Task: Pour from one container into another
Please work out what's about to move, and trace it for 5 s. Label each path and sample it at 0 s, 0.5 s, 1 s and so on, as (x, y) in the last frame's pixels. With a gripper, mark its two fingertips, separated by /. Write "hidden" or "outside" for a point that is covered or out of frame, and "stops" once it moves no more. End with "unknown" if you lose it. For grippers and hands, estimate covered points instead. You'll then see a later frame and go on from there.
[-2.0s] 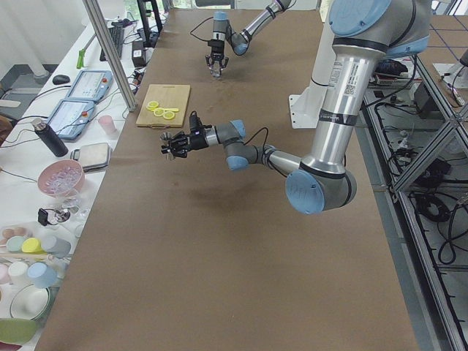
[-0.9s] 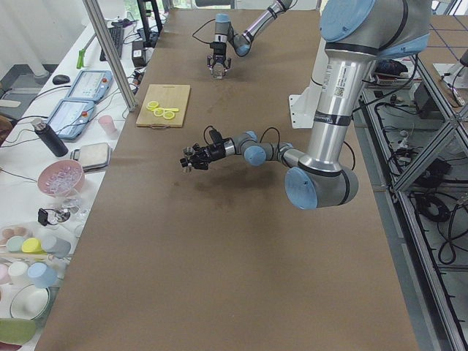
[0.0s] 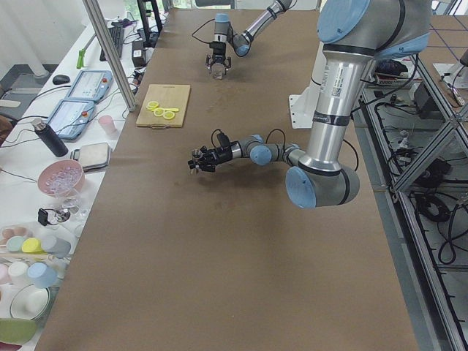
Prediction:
robot's left gripper: (190, 167)/(188, 164) (193, 168)/(191, 164) (196, 168)/(195, 165) (197, 169)/(196, 165) (197, 169)/(196, 165) (198, 171)/(196, 164) (202, 172)/(197, 159) (206, 169)/(202, 155) (213, 165)/(209, 150) (218, 159)/(215, 144) (221, 142)/(219, 131)
robot's right gripper: (225, 77)/(212, 75) (225, 74)/(211, 73) (225, 68)/(211, 67) (218, 58)/(205, 57) (213, 49)/(200, 48) (206, 38)/(195, 37) (207, 33)/(199, 30) (206, 27)/(202, 21) (213, 19)/(212, 12) (224, 12)/(225, 5) (232, 11)/(234, 4)

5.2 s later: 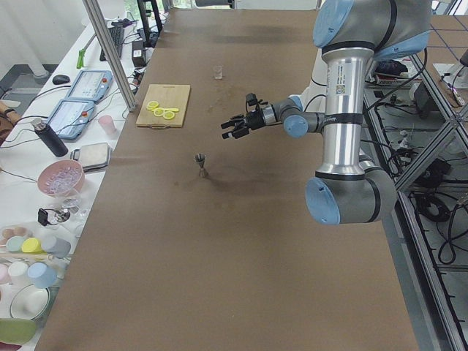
robot's left gripper: (222, 137)/(221, 128) (215, 126)/(220, 122) (195, 124)/(208, 121) (166, 144)/(183, 138) (144, 194)/(160, 177) (167, 237)/(177, 213) (197, 257)/(204, 231) (206, 271)/(211, 245) (214, 275)/(218, 248) (226, 267)/(228, 240) (226, 264)/(228, 237)

